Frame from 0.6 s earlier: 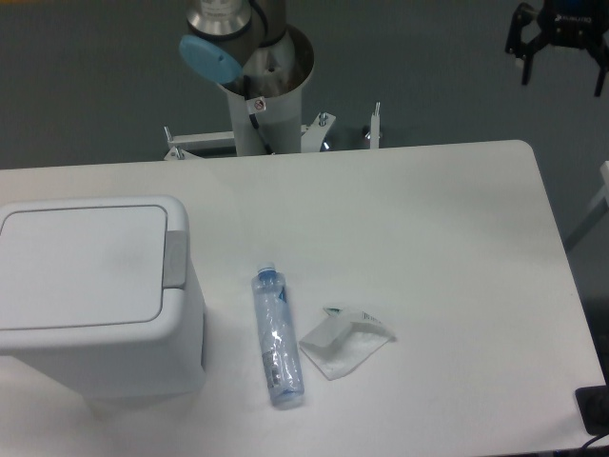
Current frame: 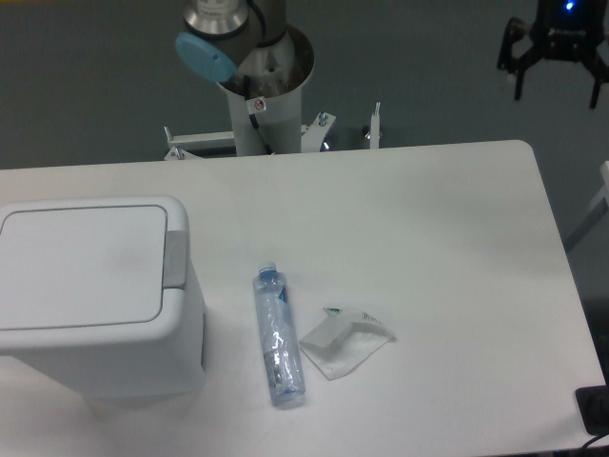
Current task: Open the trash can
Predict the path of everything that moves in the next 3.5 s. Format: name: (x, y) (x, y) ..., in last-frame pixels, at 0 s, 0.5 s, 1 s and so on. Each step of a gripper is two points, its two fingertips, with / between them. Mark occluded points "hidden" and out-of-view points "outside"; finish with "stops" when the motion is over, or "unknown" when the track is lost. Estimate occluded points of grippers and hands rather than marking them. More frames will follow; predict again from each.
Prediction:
white trash can lid: (81, 267) (81, 267) (81, 267) (81, 267) (81, 267) (81, 267) (49, 258) (7, 246)
gripper: (594, 98)/(526, 91) (555, 158)/(481, 166) (425, 190)/(354, 203) (290, 236)/(218, 231) (256, 260)/(185, 254) (256, 265)/(186, 259) (249, 265)/(179, 258) (248, 267)/(180, 260)

